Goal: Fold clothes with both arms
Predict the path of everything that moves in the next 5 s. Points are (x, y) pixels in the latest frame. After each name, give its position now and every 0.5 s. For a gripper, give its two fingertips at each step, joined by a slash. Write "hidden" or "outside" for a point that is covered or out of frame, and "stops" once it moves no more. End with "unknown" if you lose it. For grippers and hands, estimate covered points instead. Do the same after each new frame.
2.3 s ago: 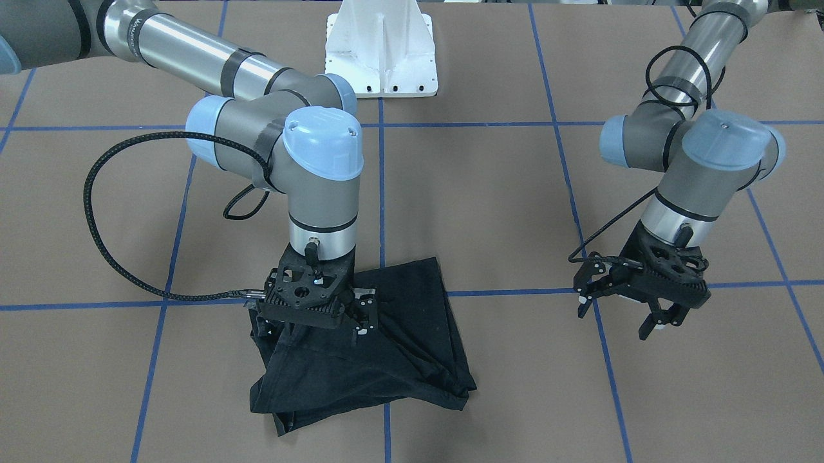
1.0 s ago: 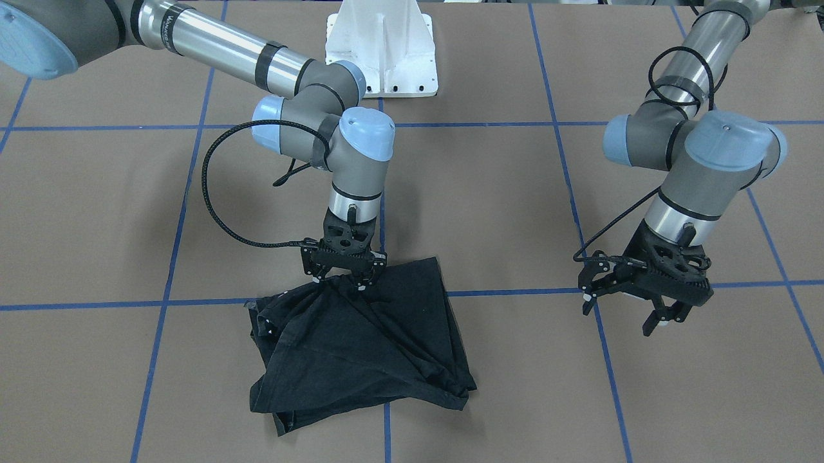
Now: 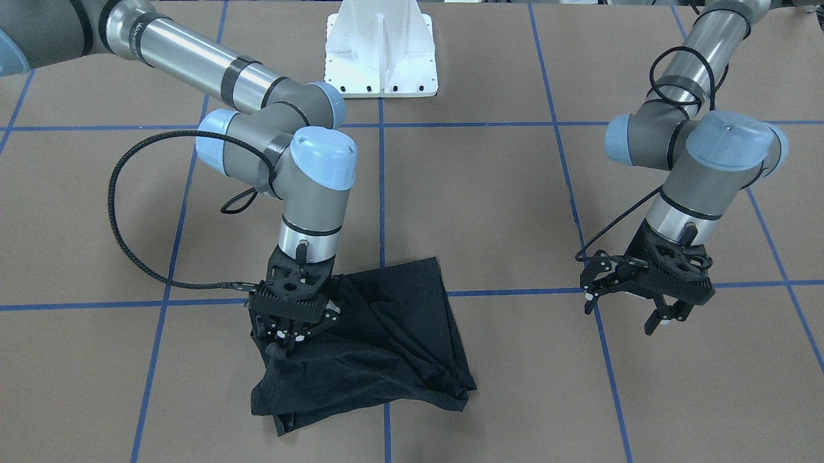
black garment with white logo: (362, 345) (362, 356) (360, 366) (355, 368) stops
robot's left gripper: (644, 330)/(589, 311) (642, 328)/(586, 309) (642, 324)/(586, 304) (644, 322)/(588, 303) (645, 321)/(590, 302) (647, 319)/(592, 301) (647, 319)/(592, 300) (647, 319)/(592, 300) (648, 318)/(592, 299) (648, 317)/(593, 299) (652, 313)/(597, 294)
robot's right gripper: (291, 349)/(290, 349) (271, 413)/(270, 413) (274, 440)/(260, 437) (338, 402)/(280, 395) (369, 335)/(321, 328) (360, 316)/(324, 317) (337, 324)/(328, 325) (314, 355)/(314, 355) (323, 382)/(322, 382) (361, 327)/(325, 327) (358, 308)/(321, 308)

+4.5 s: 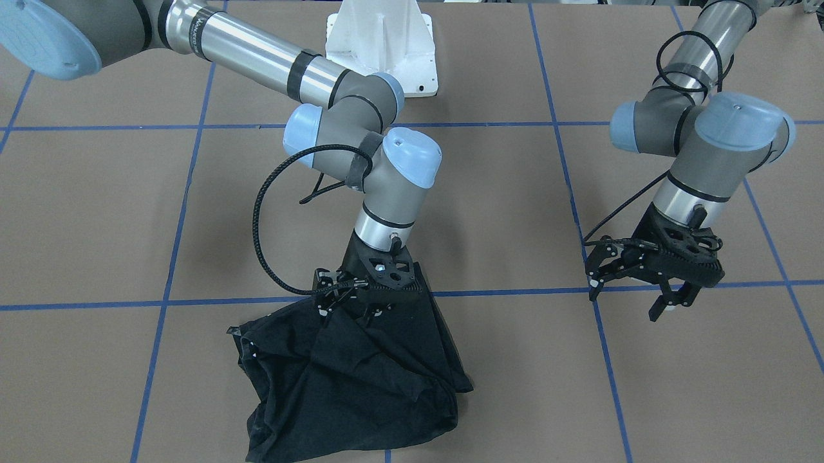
robot's left gripper: (649, 317)/(593, 298) (652, 312)/(597, 294) (652, 312)/(597, 293) (652, 312)/(597, 293) (651, 312)/(596, 293) (651, 310)/(596, 292) (652, 306)/(596, 286) (654, 300)/(598, 281) (665, 286)/(607, 265) (766, 266)/(696, 246) outside/(800, 248)
robot's right gripper: (363, 324)/(325, 324) (357, 309)/(320, 308) (341, 315)/(321, 316) (328, 319)/(327, 319) (319, 344)/(319, 344) (311, 397)/(310, 397) (301, 420)/(299, 420) (321, 424)/(279, 427) (251, 364)/(183, 370) (100, 285)/(31, 297) outside

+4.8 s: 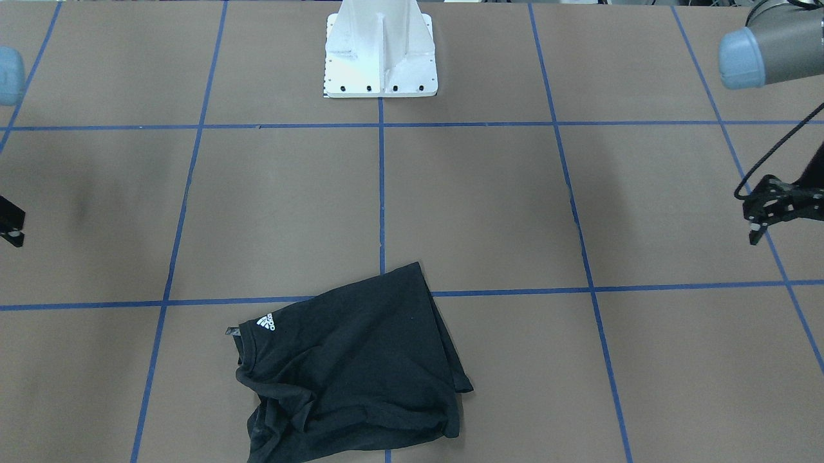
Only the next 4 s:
robot's left gripper: outside/(756, 242) outside outside outside stops
robot's right gripper: (19, 243)/outside outside outside outside outside outside stops

